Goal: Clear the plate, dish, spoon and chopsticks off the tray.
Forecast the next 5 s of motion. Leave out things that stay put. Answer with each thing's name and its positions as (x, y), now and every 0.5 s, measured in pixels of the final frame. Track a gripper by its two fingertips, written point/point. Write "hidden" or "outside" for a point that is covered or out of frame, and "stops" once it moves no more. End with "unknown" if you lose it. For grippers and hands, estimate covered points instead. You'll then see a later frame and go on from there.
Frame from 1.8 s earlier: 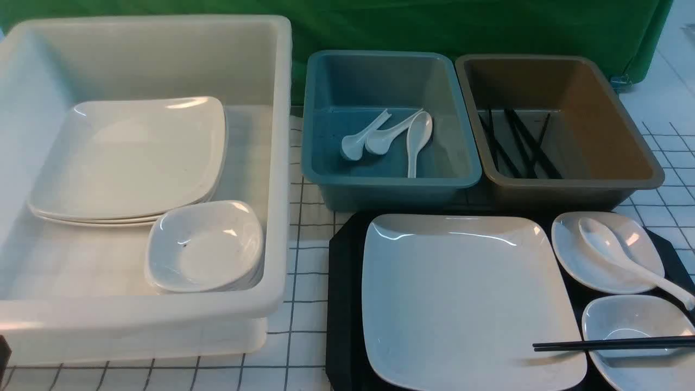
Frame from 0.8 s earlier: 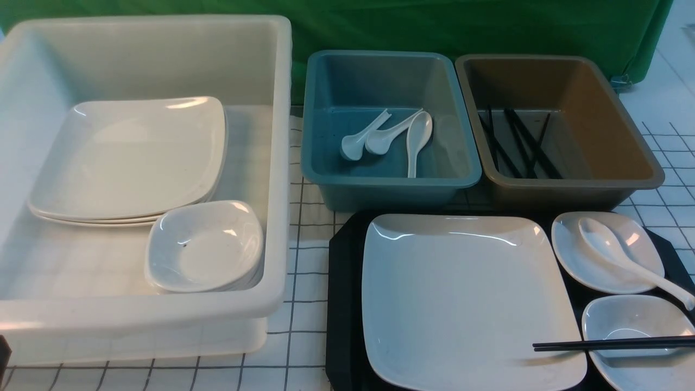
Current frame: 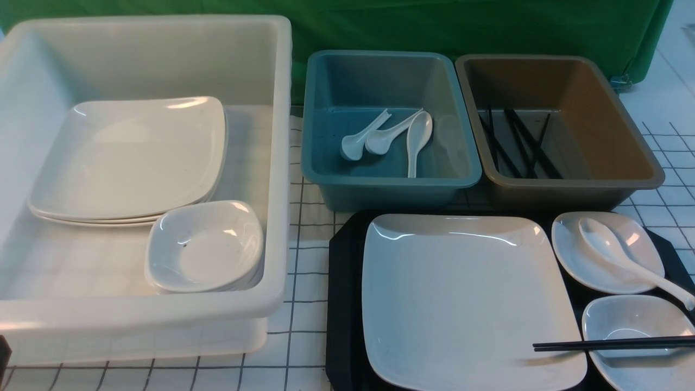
pair of black chopsticks: (621, 343) (621, 343) (621, 343) (621, 343) (621, 343) (622, 343) (634, 343) (638, 233) (602, 116) (565, 86) (556, 104)
robot's right gripper: outside outside outside outside (665, 358)/(672, 320) (645, 356)/(640, 319) (664, 365)/(663, 356) (672, 305)/(674, 296) (588, 58)/(598, 54) (557, 85)/(565, 85) (545, 116)/(552, 116)

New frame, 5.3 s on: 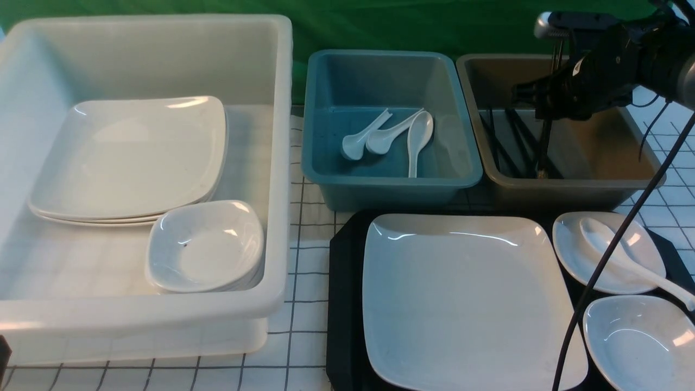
pair of black chopsticks: (549, 106) (529, 141) stops
white soup spoon: (630, 260) (630, 260) (630, 260) (630, 260) (632, 262) (642, 241) (571, 160) (434, 91) (403, 141) stops
robot's right gripper: (539, 111)/(552, 111) (569, 97)/(588, 94) (626, 156)/(627, 155) (615, 251)/(641, 241) (619, 274)/(643, 261) (630, 278)/(643, 271) (593, 158)/(609, 154) (414, 63)/(429, 61) (414, 85)/(431, 83) (561, 70)/(562, 69) outside

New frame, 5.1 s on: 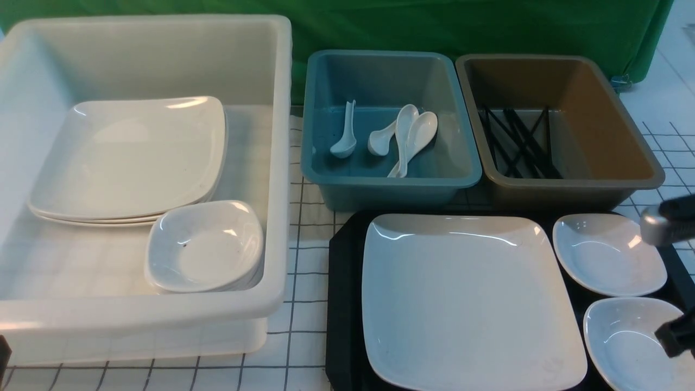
small white dish: (644, 348) (644, 348) (644, 348) (650, 346) (677, 324) (552, 198) (293, 133) (200, 210) (202, 234) (202, 241) (202, 241)
robot's right gripper: outside outside/(651, 389) outside/(642, 382) outside/(644, 389) outside (576, 172)/(580, 168) (239, 178)/(242, 174) (186, 261)/(188, 257) (167, 267)/(175, 254) (152, 254)/(173, 220) (189, 99)/(199, 84)

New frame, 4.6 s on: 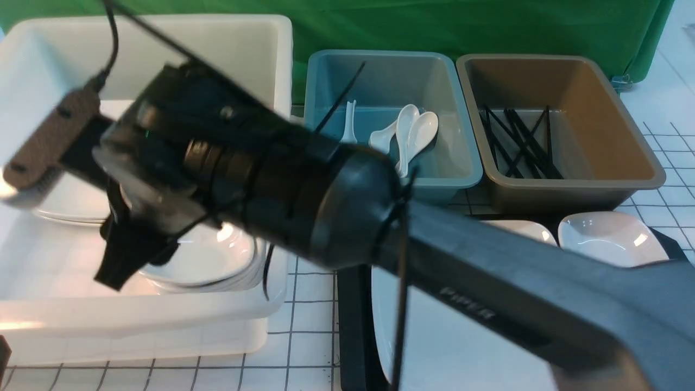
small white dish: (615, 253) (615, 253) (615, 253) (615, 253) (615, 253) (616, 254) (506, 213) (368, 161) (230, 109) (203, 217) (199, 231)
robot's right gripper: (145, 233)/(168, 198) (219, 12)/(222, 7) (668, 117)/(669, 116) (637, 301)/(656, 270) (621, 323)/(627, 288) (619, 311)/(619, 292) (658, 291)/(658, 287) (645, 236)/(647, 233) (234, 168)/(236, 163) (194, 244)/(195, 239) (199, 267)/(206, 237)

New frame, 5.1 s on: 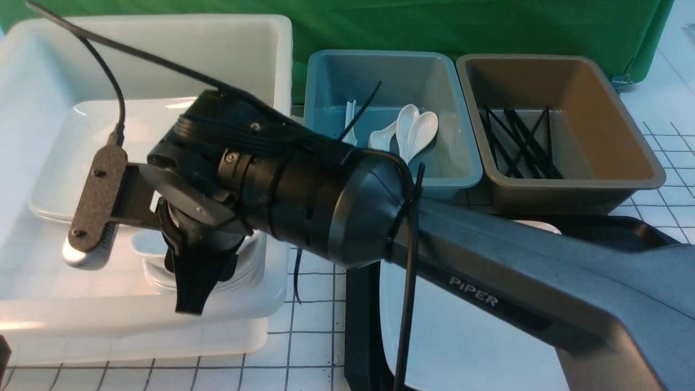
robot's left gripper: outside outside outside outside outside (44, 217)/(46, 216) (289, 246)/(292, 245) (389, 336)/(423, 346) (395, 379)/outside outside (423, 362)/outside
robot's right gripper: (202, 260)/(209, 227) (182, 141)/(200, 103) outside outside outside outside stops

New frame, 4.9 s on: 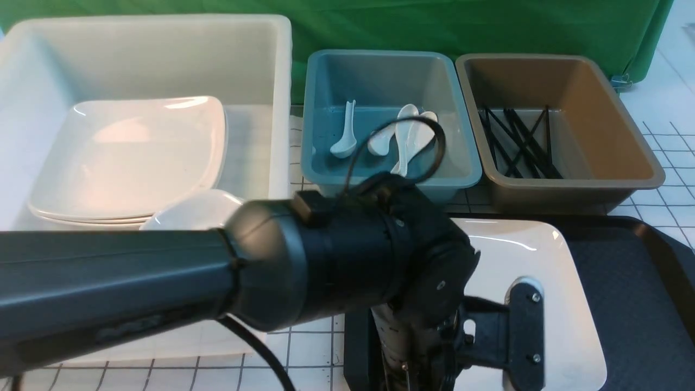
robot's left gripper: (432, 361)/outside (424, 368)/outside (431, 354)/outside (440, 366)/(441, 380) outside outside outside outside outside outside outside/(458, 387)

